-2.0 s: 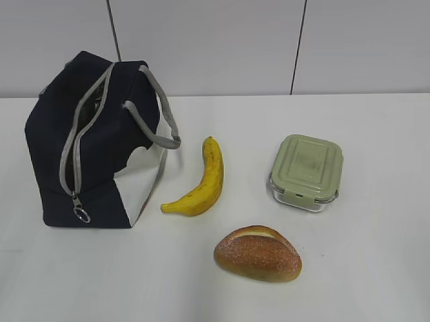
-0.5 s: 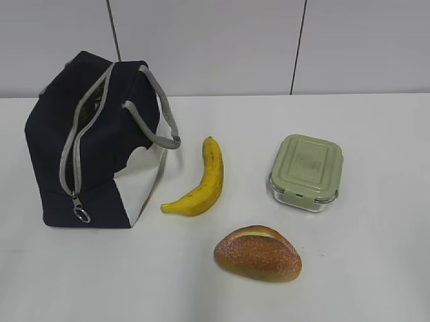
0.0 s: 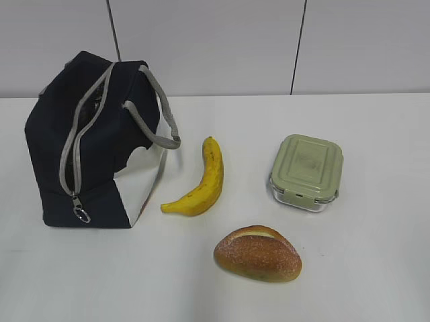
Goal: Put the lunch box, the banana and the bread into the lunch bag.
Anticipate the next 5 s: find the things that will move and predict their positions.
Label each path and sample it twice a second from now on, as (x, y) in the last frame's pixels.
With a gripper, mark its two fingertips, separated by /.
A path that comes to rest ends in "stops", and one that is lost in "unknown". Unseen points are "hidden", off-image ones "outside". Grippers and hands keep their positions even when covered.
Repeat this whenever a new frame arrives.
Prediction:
robot's left gripper: outside outside outside outside outside outside outside/(37, 58) (48, 80)/(72, 74) (65, 87)/(75, 84) (76, 85)/(76, 85) (82, 84)/(82, 84)

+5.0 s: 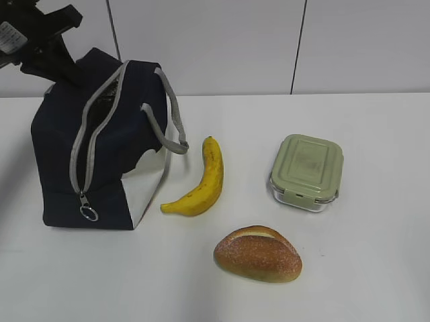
navy and white lunch bag: (105, 139) (107, 138) (108, 138) (108, 138) (108, 138) (109, 138) (111, 138) (113, 137) stops
green-lidded lunch box: (306, 173) (306, 173) (306, 173) (306, 173) (306, 173) (306, 173) (306, 173) (306, 173) (306, 173) (301, 175) (298, 167)
robot's left gripper: (82, 84)/(82, 84) (85, 83)/(85, 83) (85, 83)/(85, 83) (85, 83)/(85, 83) (85, 83)/(85, 83) (85, 83)/(85, 83) (88, 81)/(88, 81) (89, 80)/(89, 80) (94, 77)/(94, 77) stops
robot's right gripper: outside outside outside outside (382, 145)/(418, 159) (356, 148)/(385, 163) (346, 162)/(375, 182) (324, 165)/(346, 185) (318, 174)/(336, 191) (317, 174)/(329, 187) (317, 170)/(329, 182)

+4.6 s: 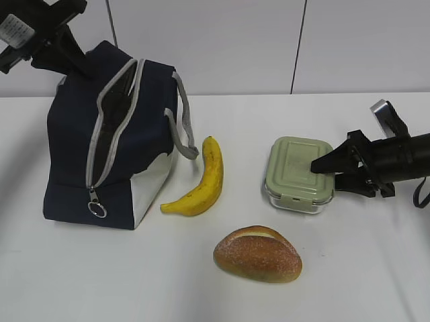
navy and white lunch bag: (116, 135) (116, 135) (116, 135) (117, 135) (119, 133) (121, 133) (131, 133) (129, 133) (127, 135) (125, 136) (123, 136)
green-lidded lunch box: (300, 175) (298, 165) (296, 156) (256, 86) (177, 33) (152, 86) (162, 112) (150, 115) (137, 128) (128, 136) (125, 138)
robot's left gripper: (94, 76)/(94, 76) (94, 76)/(94, 76) (94, 76)/(94, 76) (94, 74)/(94, 74) (99, 68)/(99, 68) (99, 68)/(99, 68) (100, 68)/(100, 68) (100, 69)/(100, 69) (99, 71)/(99, 71) (100, 78)/(100, 78) (99, 78)/(99, 78)
robot's right gripper: (317, 175)/(329, 187) (317, 170)/(329, 182) (314, 150)/(323, 163) (273, 78)/(285, 94) (198, 16)/(215, 38) (175, 77)/(194, 92) (173, 95)/(196, 101) (156, 102)/(180, 109) (126, 117)/(150, 124) (113, 132)/(138, 140) (128, 114)/(157, 120)

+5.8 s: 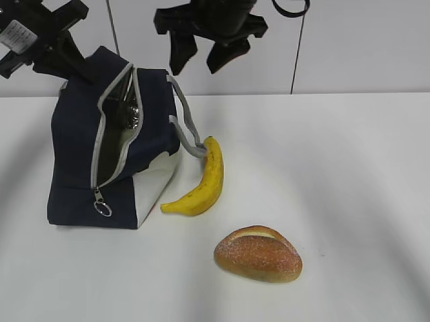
green-lidded lunch box: (121, 141) (121, 141) (121, 141) (121, 141) (121, 141) (121, 141) (121, 141) (121, 141) (122, 142) (123, 145) (125, 149)
yellow banana: (198, 179) (198, 179) (198, 179) (198, 179) (196, 181) (193, 183) (195, 185) (235, 151) (233, 86) (168, 68) (142, 121)
robot's left gripper: (95, 81)/(95, 81) (94, 81)/(94, 81) (94, 81)/(94, 81) (94, 81)/(94, 81) (94, 82)/(94, 82) (94, 82)/(94, 82) (94, 82)/(94, 82) (94, 82)/(94, 82) (95, 81)/(95, 81) (100, 77)/(100, 77) (103, 75)/(103, 75)
robot's right gripper: (188, 70)/(218, 68) (233, 132)/(261, 130) (212, 155)/(239, 157) (203, 166)/(229, 170) (201, 171)/(222, 174) (200, 172)/(220, 175) (196, 180)/(216, 182) (238, 149)/(258, 146) (249, 72)/(271, 70) (168, 68)/(192, 75) (159, 122)/(180, 124)

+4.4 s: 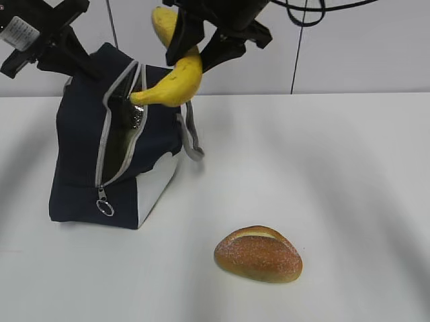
green-lidded lunch box: (123, 144) (125, 148) (126, 151) stops
yellow banana: (172, 60) (142, 121) (146, 125) (143, 133) (147, 136) stops
robot's right gripper: (177, 61)/(200, 68) (153, 119)/(175, 122) (152, 115)/(173, 115) (137, 109)/(169, 109) (149, 93)/(184, 88) (175, 75)/(210, 66) (256, 164)/(284, 138) (283, 234)/(301, 194) (261, 262)/(272, 221) (258, 263)/(267, 233) (257, 248)/(263, 227)

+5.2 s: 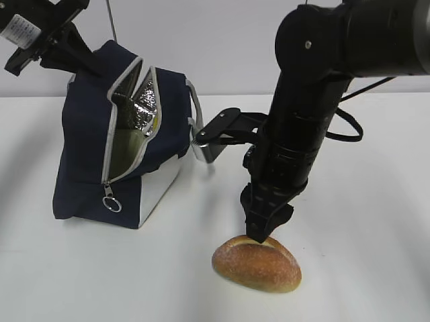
brown bread roll: (257, 264) (257, 262) (254, 271) (251, 270) (256, 212) (219, 137) (161, 91) (143, 109) (143, 130) (143, 140) (143, 140)
robot's right gripper: (257, 234)/(264, 214) (253, 257)/(267, 222) (252, 279)/(264, 250) (253, 273)/(260, 256) (256, 210)/(263, 193) (237, 125)/(249, 110) (157, 88)/(175, 81) (144, 119)/(168, 112) (136, 100)/(168, 89) (202, 87)/(225, 84) (187, 110)/(206, 113)

